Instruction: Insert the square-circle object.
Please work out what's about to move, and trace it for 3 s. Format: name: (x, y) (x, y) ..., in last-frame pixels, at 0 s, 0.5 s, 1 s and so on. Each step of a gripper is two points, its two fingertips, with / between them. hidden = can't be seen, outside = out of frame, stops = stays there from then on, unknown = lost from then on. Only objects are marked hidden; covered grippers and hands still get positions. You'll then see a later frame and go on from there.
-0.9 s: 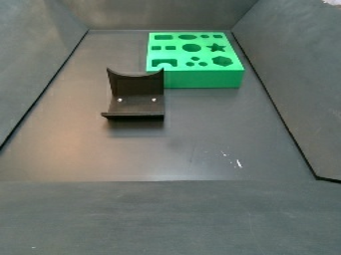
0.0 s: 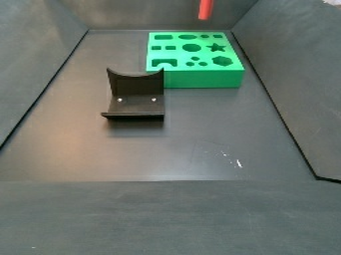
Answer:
red square-circle peg: (207, 2) (209, 5) (212, 8) (214, 12) (216, 16) (215, 20) (216, 27)
robot gripper: outside outside (215, 5)/(213, 2) (215, 11)/(214, 7) (216, 15)/(214, 11) (214, 18)/(213, 14) (215, 26)/(215, 21)

